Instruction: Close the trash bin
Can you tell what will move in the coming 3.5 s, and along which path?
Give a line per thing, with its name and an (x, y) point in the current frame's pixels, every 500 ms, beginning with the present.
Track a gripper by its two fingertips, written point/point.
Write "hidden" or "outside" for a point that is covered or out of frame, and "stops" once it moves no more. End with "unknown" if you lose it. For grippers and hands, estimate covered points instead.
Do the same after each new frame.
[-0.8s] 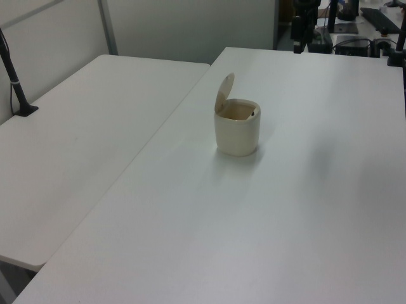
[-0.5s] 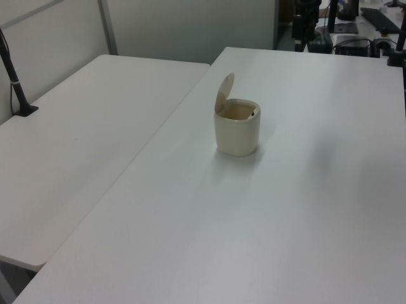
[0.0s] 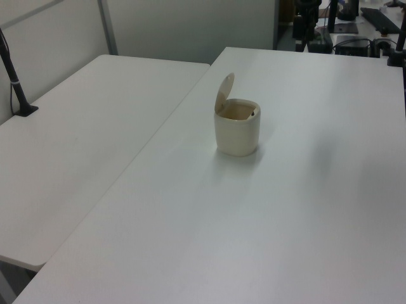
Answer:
cream trash bin lid: (225, 92) (225, 92) (225, 92) (225, 92) (226, 93) (232, 100) (236, 108) (237, 110)
gripper: (309, 42)/(300, 52) (297, 47)/(294, 51) (255, 58)/(255, 58) (217, 64)/(217, 64) (228, 79)/(227, 79) (239, 90)/(239, 90) (245, 108)/(245, 109) (246, 112)/(246, 112)

